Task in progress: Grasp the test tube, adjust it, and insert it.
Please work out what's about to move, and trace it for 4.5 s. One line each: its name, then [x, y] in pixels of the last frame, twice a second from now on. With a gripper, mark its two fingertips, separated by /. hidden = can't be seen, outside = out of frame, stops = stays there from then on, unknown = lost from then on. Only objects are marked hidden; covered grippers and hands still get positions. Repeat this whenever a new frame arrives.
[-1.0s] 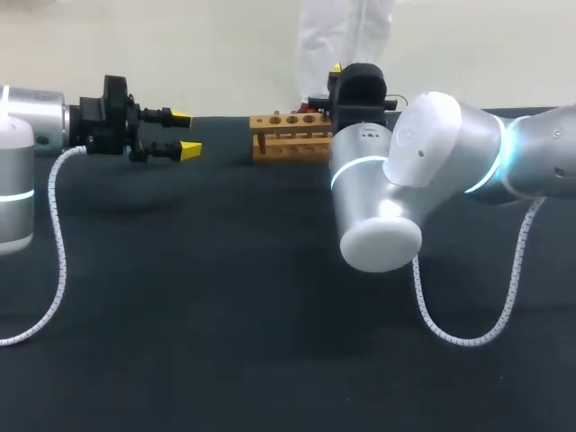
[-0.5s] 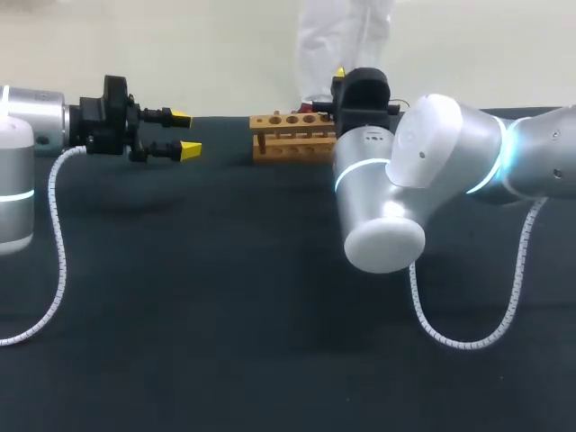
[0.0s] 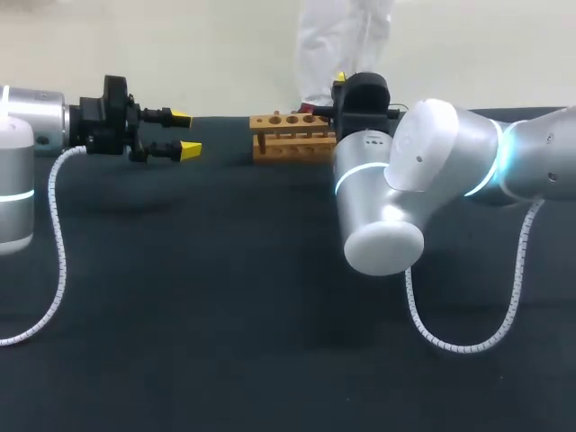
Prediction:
clear glass test tube: [349, 74] [345, 81] [343, 86] [342, 93] [343, 95] [345, 95] [345, 99] stops
robot's right gripper: [345, 79]/[356, 80] [342, 86]/[353, 86] [339, 94]/[350, 94] [338, 100]/[349, 100] [336, 100]/[351, 101] [342, 93]/[355, 94] [341, 91]/[355, 92] [320, 88]/[364, 89] [312, 83]/[360, 84] [305, 80]/[353, 81]

